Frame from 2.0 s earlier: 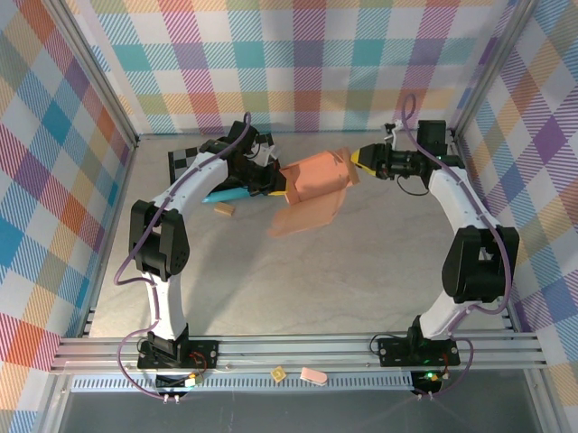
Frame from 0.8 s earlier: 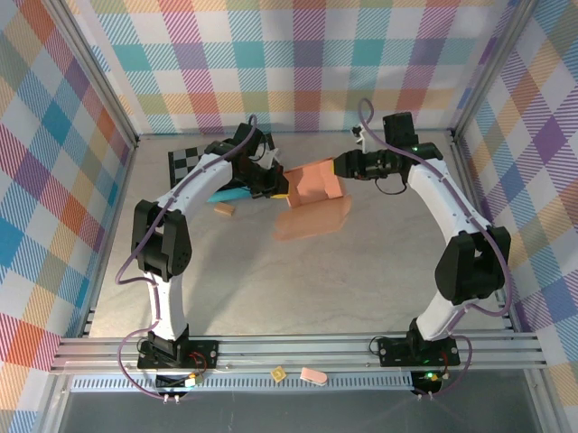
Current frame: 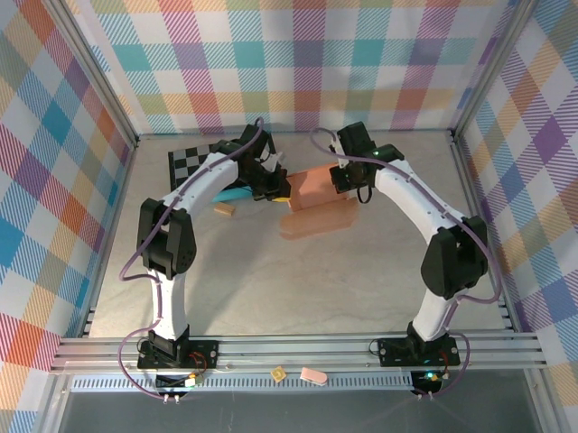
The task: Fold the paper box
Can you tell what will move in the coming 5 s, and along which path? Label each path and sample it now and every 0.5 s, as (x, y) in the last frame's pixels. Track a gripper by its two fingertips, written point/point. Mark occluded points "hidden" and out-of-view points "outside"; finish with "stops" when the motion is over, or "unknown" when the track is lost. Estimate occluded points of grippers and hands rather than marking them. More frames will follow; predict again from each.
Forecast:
salmon paper box: (319, 200) (323, 200) (326, 201) (326, 205) (323, 221) (321, 226) (320, 230) stops
robot's left gripper: (290, 199)/(290, 199) (294, 199)/(294, 199) (296, 200)/(296, 200) (296, 198)/(296, 198) (297, 221)/(299, 221) (294, 225)/(299, 224) (296, 223)/(297, 222) (292, 222)/(298, 221) (287, 218)/(300, 215) (285, 226)/(297, 224) (294, 235)/(299, 235)
robot's right gripper: (339, 182)/(342, 181) (344, 180)/(347, 179) (347, 179)/(349, 179) (347, 178)/(348, 177) (346, 205)/(348, 205) (344, 213)/(345, 212) stops

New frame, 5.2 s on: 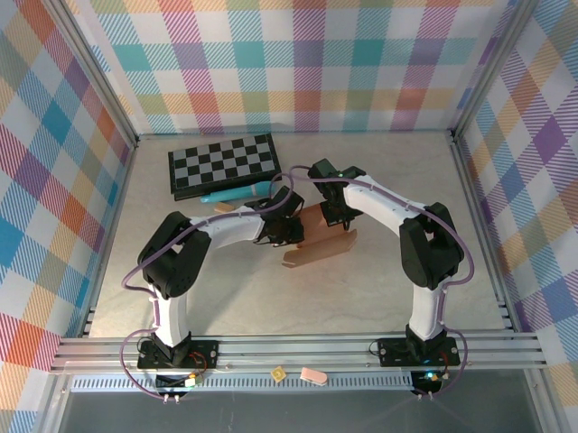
salmon paper box: (321, 233) (320, 234) (319, 233) (324, 229) (329, 224) (333, 220) (332, 217) (330, 213) (330, 212) (330, 213) (327, 218)
robot's left gripper: (295, 239)/(299, 238) (297, 239)/(297, 239) (286, 230)/(303, 228) (264, 202)/(283, 193) (253, 196)/(272, 188) (246, 197)/(265, 189) (255, 205)/(274, 198) (267, 206)/(287, 200) (283, 197)/(302, 192) (301, 192)/(311, 191) (306, 190)/(306, 190)
robot's right gripper: (342, 218)/(344, 217) (342, 219)/(343, 218) (342, 219)/(343, 219) (347, 229)/(349, 229) (353, 233)/(354, 234) (346, 250)/(346, 251) (339, 250)/(339, 258) (339, 235)/(338, 254) (351, 183)/(356, 208) (355, 186)/(368, 202) (356, 188)/(368, 202)

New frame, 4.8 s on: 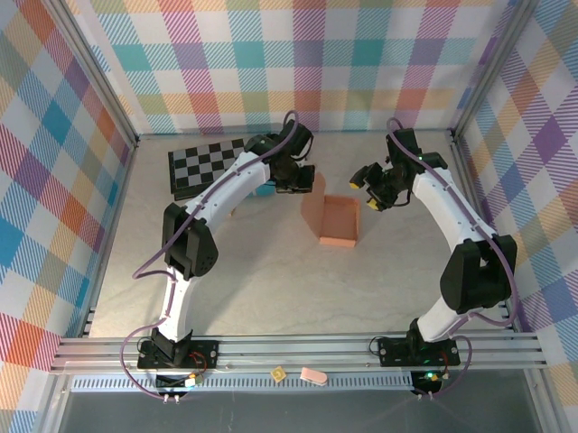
salmon paper box: (330, 214) (324, 224) (317, 232) (309, 228) (310, 224) (310, 216) (310, 216) (310, 216) (311, 215) (306, 210) (305, 199)
robot's left gripper: (306, 190)/(307, 190) (308, 197)/(308, 197) (311, 202)/(311, 202) (311, 204)/(311, 204) (313, 193)/(314, 207) (249, 167)/(268, 174) (259, 200)/(273, 203) (273, 206)/(284, 210) (282, 206)/(286, 207) (283, 200)/(283, 201) (285, 184)/(285, 184)
robot's right gripper: (354, 187)/(368, 201) (369, 183)/(381, 198) (376, 179)/(389, 194) (371, 191)/(384, 206) (364, 191)/(379, 204) (357, 202)/(373, 209) (344, 209)/(359, 211) (336, 202)/(349, 202) (333, 204)/(343, 204) (331, 207)/(334, 207) (332, 189)/(333, 189)

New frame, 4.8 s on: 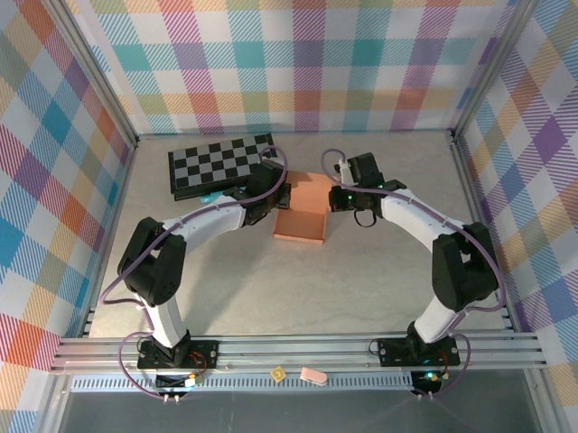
salmon paper box: (303, 207) (306, 188) (306, 188) (306, 189) (310, 193) (317, 194) (324, 197) (329, 205) (330, 213) stops
robot's left gripper: (282, 191)/(282, 191) (284, 174)/(284, 174) (283, 172)/(283, 172) (285, 179)/(285, 179) (288, 185)/(288, 185) (296, 186)/(296, 186) (303, 187)/(303, 187) (304, 208)/(312, 210) (304, 219)/(317, 221) (307, 223)/(319, 224) (301, 195)/(310, 188)
robot's right gripper: (331, 200)/(331, 200) (329, 181)/(330, 181) (326, 173)/(327, 173) (329, 183)/(329, 183) (329, 191)/(334, 190) (327, 192)/(343, 194) (338, 188)/(354, 201) (346, 190)/(361, 206) (357, 186)/(371, 203) (357, 182)/(368, 199) (353, 181)/(361, 194)

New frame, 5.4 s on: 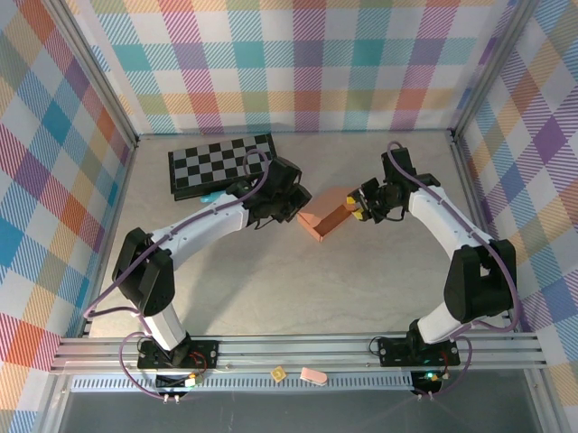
robot's left gripper: (297, 208)/(306, 199) (299, 206)/(307, 197) (296, 198)/(304, 189) (295, 201)/(303, 193) (298, 203)/(305, 195) (307, 213)/(314, 204) (309, 219)/(315, 210) (310, 222)/(315, 213) (310, 222)/(312, 218) (302, 219)/(309, 210) (305, 220)/(311, 211)
robot's right gripper: (349, 202)/(353, 211) (345, 197)/(349, 206) (346, 208)/(348, 211) (348, 216)/(349, 217) (351, 221)/(351, 222) (351, 223)/(352, 223) (351, 221)/(351, 221) (350, 222)/(350, 222) (351, 228)/(351, 228) (352, 203)/(364, 216) (351, 189)/(364, 197)

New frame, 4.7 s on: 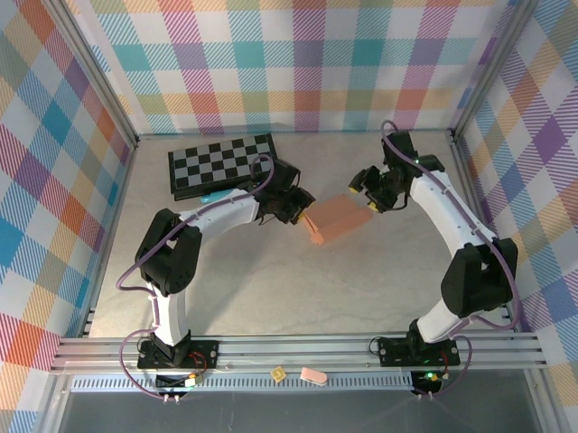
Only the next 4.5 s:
robot's left gripper: (303, 214)/(311, 205) (308, 220)/(314, 212) (312, 223)/(316, 217) (310, 227)/(313, 223) (298, 223)/(306, 217) (301, 233)/(308, 228) (306, 229)/(307, 227) (306, 228)/(307, 228) (295, 226)/(304, 219) (293, 229)/(302, 224)
robot's right gripper: (354, 190)/(369, 203) (350, 200)/(361, 206) (349, 209)/(355, 212) (352, 215)/(357, 217) (347, 207)/(360, 214) (347, 221)/(358, 226) (350, 225)/(356, 228) (351, 225)/(355, 227) (353, 215)/(367, 221) (355, 230)/(367, 244)

